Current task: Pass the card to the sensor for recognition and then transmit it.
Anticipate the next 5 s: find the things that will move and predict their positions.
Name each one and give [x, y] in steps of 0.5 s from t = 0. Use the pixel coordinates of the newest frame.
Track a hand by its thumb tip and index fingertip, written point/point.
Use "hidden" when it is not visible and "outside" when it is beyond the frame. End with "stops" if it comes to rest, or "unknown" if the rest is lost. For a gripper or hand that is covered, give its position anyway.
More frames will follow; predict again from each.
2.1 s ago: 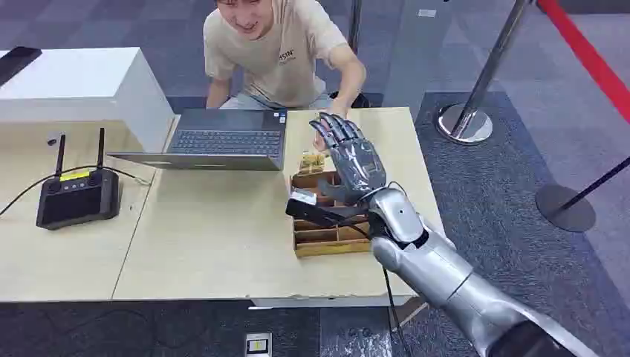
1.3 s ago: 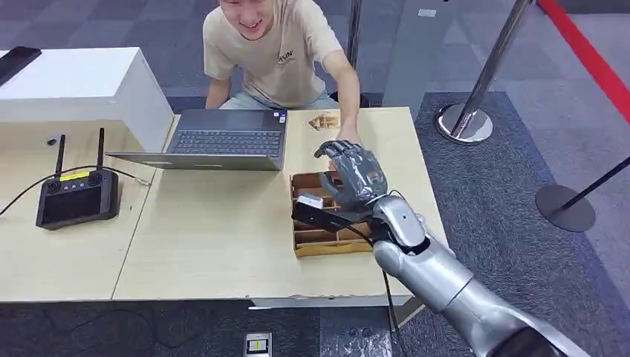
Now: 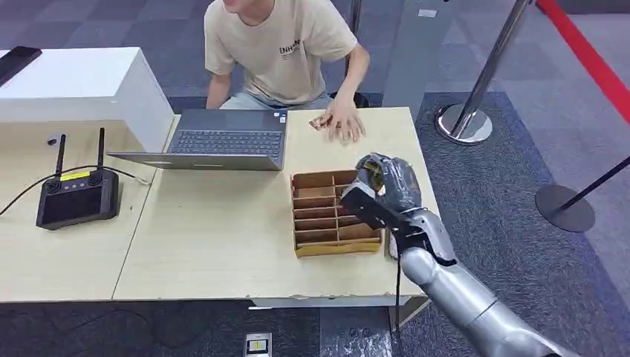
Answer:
wooden compartment organizer: [335, 213] [335, 213] [335, 213] [320, 214] stops
yellow patterned card: [372, 176] [412, 205] [411, 225] [379, 251] [379, 246] [398, 216] [417, 187] [412, 200] [408, 212] [408, 221] [403, 226]
robot hand: [362, 176]/[358, 166] [411, 203]/[408, 194] [403, 225]/[399, 217] [366, 247]/[362, 236] [369, 240]/[365, 230] [387, 208]/[384, 198] [408, 181]/[404, 171] [403, 194]/[400, 185] [400, 207]/[397, 198] [403, 217]/[400, 209] [399, 221]/[397, 212]
human hand on the right: [320, 124]/[329, 140] [311, 113]/[316, 132] [319, 116]/[322, 125] [316, 116]/[322, 126] [317, 116]/[319, 125] [315, 114]/[317, 122] [316, 115]/[319, 123] [316, 117]/[321, 126] [316, 119]/[322, 128] stops

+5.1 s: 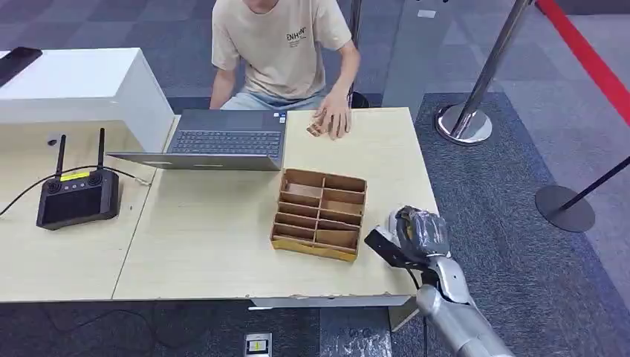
yellow patterned card: [403, 227] [402, 223] [406, 200] [397, 107] [358, 66] hidden hidden hidden hidden hidden [334, 136]
robot hand: [399, 222]/[397, 213] [396, 219]/[393, 210] [400, 196]/[397, 186] [397, 98]/[390, 88] [352, 60]/[344, 51] [314, 88]/[306, 77] [308, 113]/[296, 98] [315, 127]/[294, 102] [307, 145]/[294, 99] [291, 163]/[296, 93] [309, 175]/[314, 100]
human hand on the right: [315, 116]/[322, 132] [323, 113]/[328, 127] [326, 108]/[327, 122] [326, 98]/[316, 115] [322, 83]/[312, 101] [307, 93]/[297, 106] [306, 113]/[303, 126] [316, 116]/[318, 133] [328, 117]/[327, 134] [339, 120]/[337, 136] [338, 127]/[336, 143]

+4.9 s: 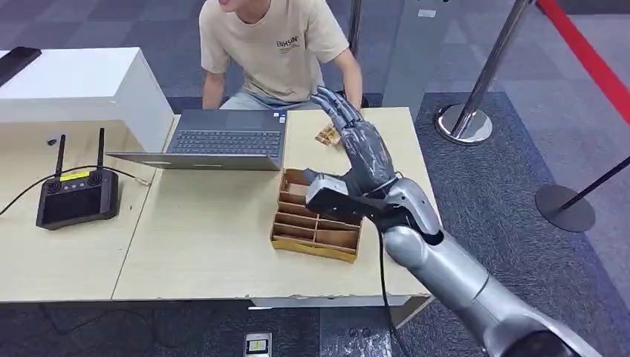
robot hand: [306, 173]/[312, 97] [323, 184]/[324, 115] [327, 184]/[325, 120] [327, 191]/[322, 142] [332, 201]/[324, 155] [334, 214]/[327, 168] [334, 222]/[326, 185] [334, 230]/[328, 198] [336, 232]/[332, 206] [339, 230]/[336, 210] [343, 228]/[339, 209]
human hand on the right: [339, 126]/[337, 143] [337, 131]/[334, 143] [336, 128]/[338, 143] [320, 124]/[323, 136] stops

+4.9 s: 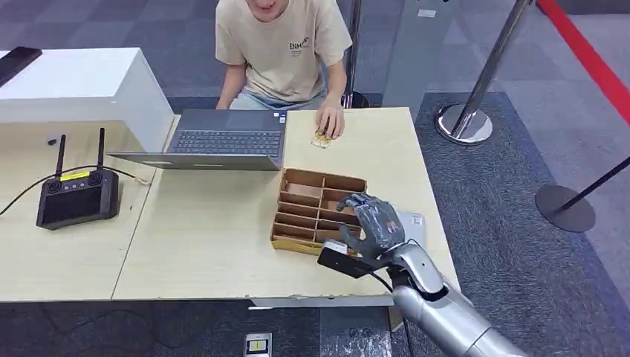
wooden compartment organizer: [320, 214] [320, 214] [323, 218] [325, 220] [326, 219] [332, 215] stops
yellow patterned card: hidden hidden [338, 222] [341, 223] [343, 217] [348, 210] [351, 207] hidden hidden hidden hidden
robot hand: [343, 228]/[338, 208] [347, 231]/[343, 211] [350, 225]/[347, 219] [350, 222]/[349, 204] [352, 218]/[354, 172] [353, 210]/[356, 154] [356, 197]/[353, 167] [358, 193]/[354, 185] [357, 196]/[355, 187] [355, 204]/[356, 190] [354, 210]/[354, 200]
human hand on the right: [317, 122]/[321, 133] [317, 122]/[321, 133] [317, 123]/[320, 134] [315, 135]/[319, 146] [313, 163]/[316, 174] [318, 169]/[325, 184] [329, 183]/[338, 203] [320, 171]/[327, 191] [320, 152]/[321, 163] [348, 162]/[354, 170] [348, 162]/[354, 170]

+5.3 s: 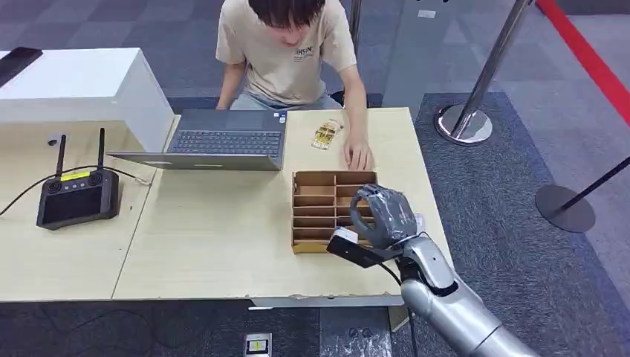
yellow patterned card: hidden [352, 214] [352, 213] [351, 212] [351, 209] [351, 206] [352, 206] [352, 204] [355, 206] [356, 204] [349, 194]
robot hand: [353, 213]/[352, 205] [352, 217]/[351, 209] [352, 217]/[349, 206] [352, 216]/[349, 204] [354, 211]/[352, 199] [355, 207]/[354, 192] [356, 206]/[354, 192] [356, 204]/[353, 193] [356, 205]/[353, 194] [355, 205]/[353, 194] [352, 195]/[347, 184]
human hand on the right: [348, 163]/[353, 170] [348, 162]/[353, 170] [348, 162]/[353, 170] [348, 162]/[353, 170] [348, 162]/[353, 170] [348, 161]/[353, 169] [348, 161]/[354, 169] [348, 161]/[354, 168] [348, 161]/[354, 167] [348, 161]/[355, 167] [328, 153]/[328, 160]

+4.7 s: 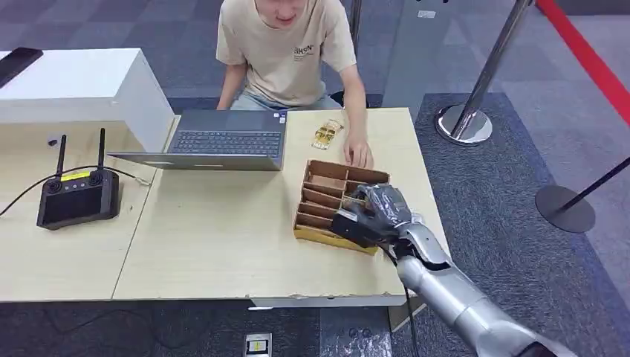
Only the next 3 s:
yellow patterned card: [356, 203] [344, 188] [327, 125] hidden hidden [296, 139] [265, 109]
robot hand: [355, 204]/[353, 194] [349, 188]/[344, 177] [334, 123]/[330, 110] [316, 102]/[306, 85] [319, 133]/[299, 110] [318, 155]/[301, 110] [422, 157]/[436, 114]
human hand on the right: [348, 161]/[355, 167] [315, 148]/[309, 155] [292, 172]/[281, 191] [312, 121]/[297, 135] [309, 102]/[303, 114] [307, 106]/[299, 120] [269, 102]/[266, 110]

